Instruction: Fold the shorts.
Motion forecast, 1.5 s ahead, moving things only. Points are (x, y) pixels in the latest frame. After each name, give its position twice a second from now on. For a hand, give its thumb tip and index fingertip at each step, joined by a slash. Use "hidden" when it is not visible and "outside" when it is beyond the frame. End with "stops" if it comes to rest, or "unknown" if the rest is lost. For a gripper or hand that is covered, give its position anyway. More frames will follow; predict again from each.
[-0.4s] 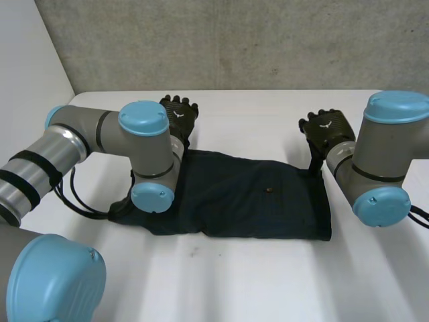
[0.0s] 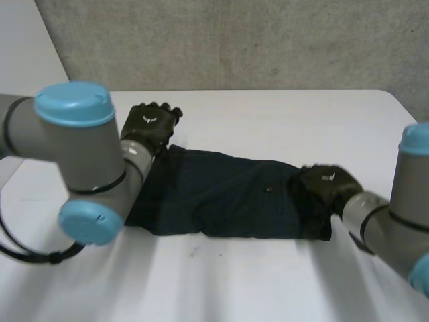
dark shorts: (229, 196) (261, 196) (244, 198) (233, 199)
left robot hand: (165, 166)/(179, 113) (158, 194)/(169, 129) (178, 173)/(186, 101) (191, 161)/(196, 83)
right robot hand: (310, 226)/(292, 181) (351, 197)/(341, 160) (293, 179)/(277, 126) (259, 169)/(238, 105)

